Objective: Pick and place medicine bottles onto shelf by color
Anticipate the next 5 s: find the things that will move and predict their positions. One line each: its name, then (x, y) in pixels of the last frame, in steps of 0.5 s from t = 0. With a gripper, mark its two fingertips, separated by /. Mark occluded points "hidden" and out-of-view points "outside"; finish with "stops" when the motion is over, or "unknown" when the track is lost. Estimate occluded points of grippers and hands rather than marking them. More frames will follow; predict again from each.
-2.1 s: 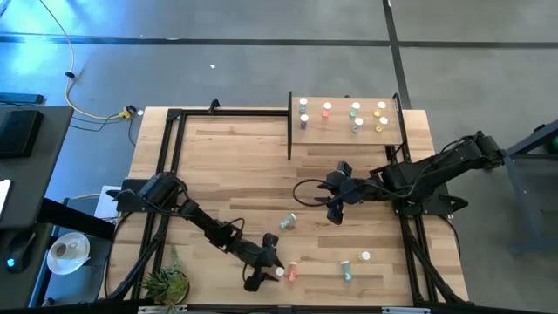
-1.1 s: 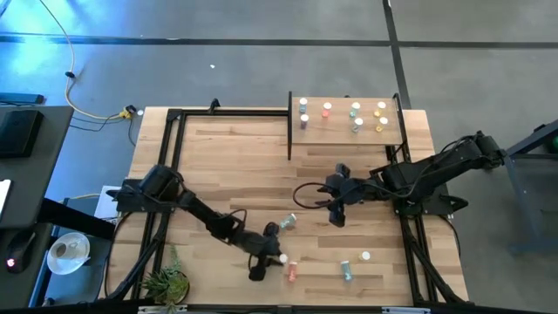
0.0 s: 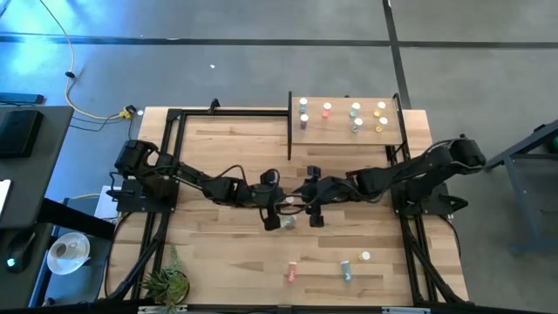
red bottle with white cap: (290, 202) (291, 197) (291, 196) (291, 195) (295, 189) (311, 165) (321, 146) (325, 136) (328, 126) stops
robot's left gripper: (290, 199)/(291, 204) (291, 194)/(292, 199) (293, 191)/(294, 197) (293, 189)/(294, 195) (292, 185)/(294, 197) (289, 182)/(291, 196) (286, 180)/(287, 194) stops
robot's right gripper: (293, 204)/(292, 193) (289, 199)/(289, 189) (289, 200)/(289, 191) (289, 198)/(289, 192) (290, 192)/(290, 186) (305, 168)/(307, 162) (330, 122)/(334, 116) (327, 117)/(331, 112) (325, 121)/(329, 117) (325, 121)/(330, 118) (326, 121)/(333, 115)

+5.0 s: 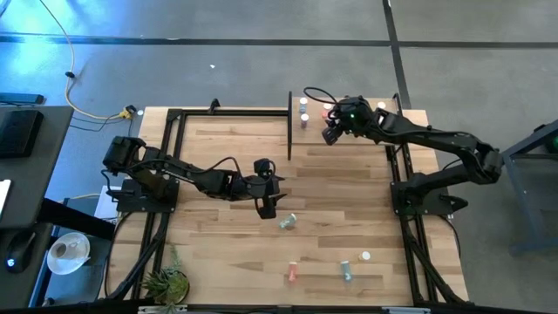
robot's right gripper: (326, 121)/(333, 115) (329, 119)/(336, 113) (329, 160)/(332, 152) (339, 191)/(343, 181) (360, 219)/(362, 209) (368, 236)/(368, 224) (367, 255)/(367, 242) (365, 262)/(365, 249) (364, 261)/(365, 249) (364, 259)/(365, 251) (360, 261)/(360, 254)

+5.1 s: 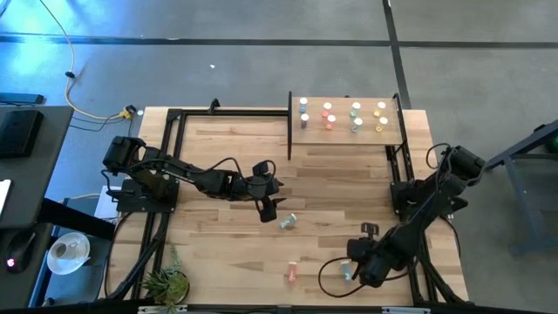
yellow bottle with white cap: hidden (350, 197) (358, 175) (385, 133) hidden hidden hidden hidden hidden hidden hidden
robot's right gripper: (356, 260)/(356, 253) (345, 222)/(346, 215) (353, 177)/(356, 170) (377, 134)/(382, 129) (387, 137)/(393, 134) (386, 138)/(391, 135) (383, 132)/(389, 130) stops

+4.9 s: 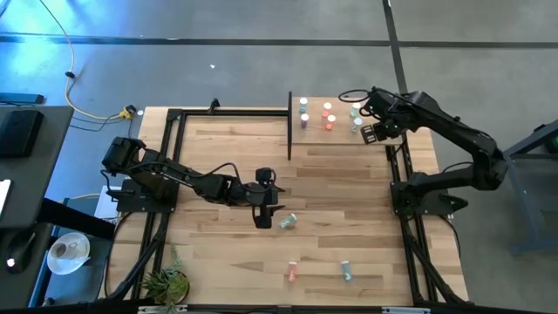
robot's right gripper: (381, 134)/(386, 133) (380, 135)/(385, 133) (378, 138)/(387, 135) (381, 141)/(391, 138) (384, 141)/(394, 138) (388, 150)/(399, 147) (383, 152)/(393, 150) (378, 148)/(388, 146) (380, 144)/(390, 142) stops

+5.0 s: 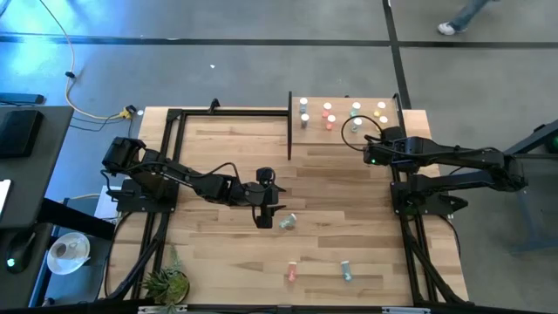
yellow bottle with white cap: hidden hidden hidden (339, 181) (325, 200) (317, 208) stops
robot's left gripper: (285, 192)/(286, 205) (286, 192)/(286, 205) (286, 192)/(286, 205) (295, 195)/(294, 208) (299, 191)/(298, 204) (300, 192)/(299, 204) (312, 199)/(310, 210) (312, 204)/(310, 215) stops
robot's right gripper: (382, 144)/(388, 143) (382, 148)/(389, 146) (378, 155)/(384, 153) (354, 178)/(356, 173) (333, 205)/(333, 199) (325, 214)/(324, 208) (322, 214)/(321, 208) (323, 214)/(322, 208) (322, 214)/(322, 208) stops

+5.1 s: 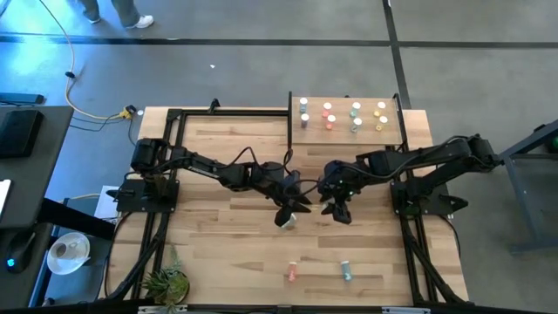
yellow bottle with white cap: (317, 207) (326, 198) (331, 178) (329, 159) (329, 159) (329, 159) (329, 158) (342, 149) (365, 135) (383, 125) hidden
robot's left gripper: (311, 208)/(310, 213) (319, 197)/(318, 202) (325, 177)/(325, 183) (324, 159)/(324, 165) (324, 158)/(324, 165) (324, 157)/(324, 164) (323, 155)/(324, 162) (323, 153)/(324, 163) (319, 142)/(323, 156) (311, 138)/(314, 151) (287, 131)/(289, 144)
robot's right gripper: (322, 212)/(321, 202) (325, 193)/(326, 179) (336, 172)/(337, 158) (334, 159)/(336, 143) (330, 162)/(332, 147) (329, 164)/(330, 150) (328, 161)/(329, 154) (329, 161)/(330, 154) (350, 142)/(353, 135) (378, 127)/(383, 122) (382, 127)/(387, 122)

